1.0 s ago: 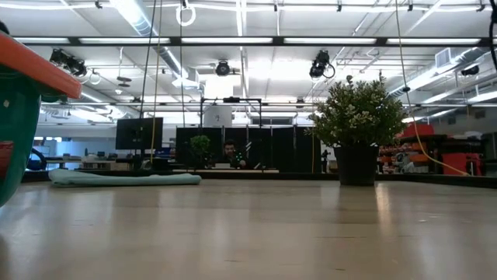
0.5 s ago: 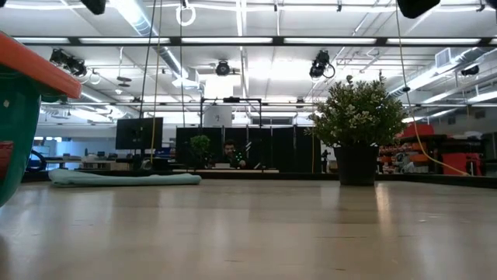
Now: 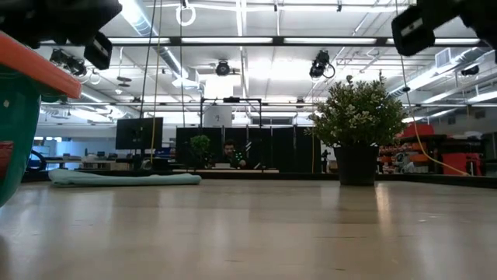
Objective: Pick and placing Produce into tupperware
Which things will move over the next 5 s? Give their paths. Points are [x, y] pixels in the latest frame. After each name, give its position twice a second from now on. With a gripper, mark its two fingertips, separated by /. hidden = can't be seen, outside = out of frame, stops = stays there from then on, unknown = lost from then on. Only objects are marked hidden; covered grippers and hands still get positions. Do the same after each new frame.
robot's left gripper: [119, 3]/[117, 0] outside outside [127, 10]/[125, 7] [126, 37]/[124, 35] [122, 73]/[121, 72] [118, 93]/[116, 91] stops
robot's right gripper: outside outside outside outside/[404, 15] [420, 2]/[396, 23] outside/[397, 17] stops

